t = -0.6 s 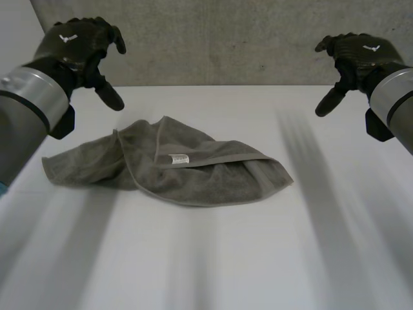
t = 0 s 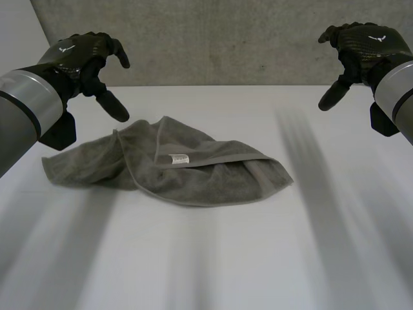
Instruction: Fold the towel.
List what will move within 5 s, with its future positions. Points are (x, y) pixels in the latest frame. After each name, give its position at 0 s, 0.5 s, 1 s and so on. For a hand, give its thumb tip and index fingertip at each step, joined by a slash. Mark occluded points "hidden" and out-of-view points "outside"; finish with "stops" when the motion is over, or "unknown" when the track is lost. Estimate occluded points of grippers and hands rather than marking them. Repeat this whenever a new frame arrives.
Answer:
gray towel: (172, 165) (172, 165) (172, 165) (172, 164) (170, 163) (179, 148) (188, 133) (197, 118) (172, 73) (180, 107) (202, 152)
left robot hand: (125, 119)/(127, 67) (128, 136)/(134, 97) (132, 154)/(141, 128) (133, 164)/(145, 146) (131, 164)/(145, 146) (115, 132)/(124, 115) (99, 99)/(103, 85) (83, 67)/(83, 54) (69, 36)/(75, 29) (87, 107)/(93, 100) (108, 177)/(114, 165)
right robot hand: (322, 108)/(319, 41) (306, 142)/(295, 90) (291, 177)/(270, 139) (278, 193)/(255, 167) (270, 181)/(256, 165) (293, 135)/(277, 118) (315, 88)/(299, 72) (337, 42)/(321, 25) (306, 29)/(297, 13) (299, 118)/(287, 103) (302, 183)/(287, 169)

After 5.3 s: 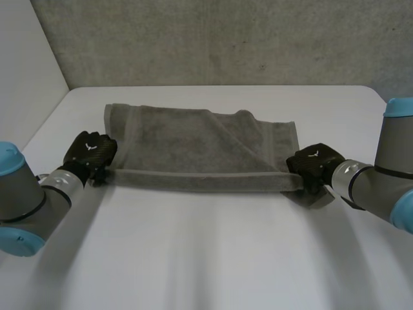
gray towel: (203, 153) (206, 153) (213, 100) (208, 102) (205, 104) (207, 136) (216, 156) (213, 150) (211, 154) (212, 158) (215, 159)
left robot hand: (105, 178)/(112, 164) (108, 180)/(113, 169) (42, 89)/(48, 72) (54, 54)/(60, 41) (68, 67)/(73, 56) (74, 128)/(80, 117) (85, 133)/(91, 122) (100, 123)/(106, 113) (106, 136)/(113, 107) (110, 149)/(116, 105) (111, 155)/(115, 109)
right robot hand: (306, 185)/(291, 170) (318, 176)/(305, 163) (361, 75)/(345, 52) (347, 44)/(336, 24) (325, 69)/(313, 53) (324, 145)/(309, 131) (335, 139)/(319, 125) (316, 125)/(303, 110) (314, 141)/(297, 108) (320, 159)/(302, 118) (331, 168)/(317, 142)

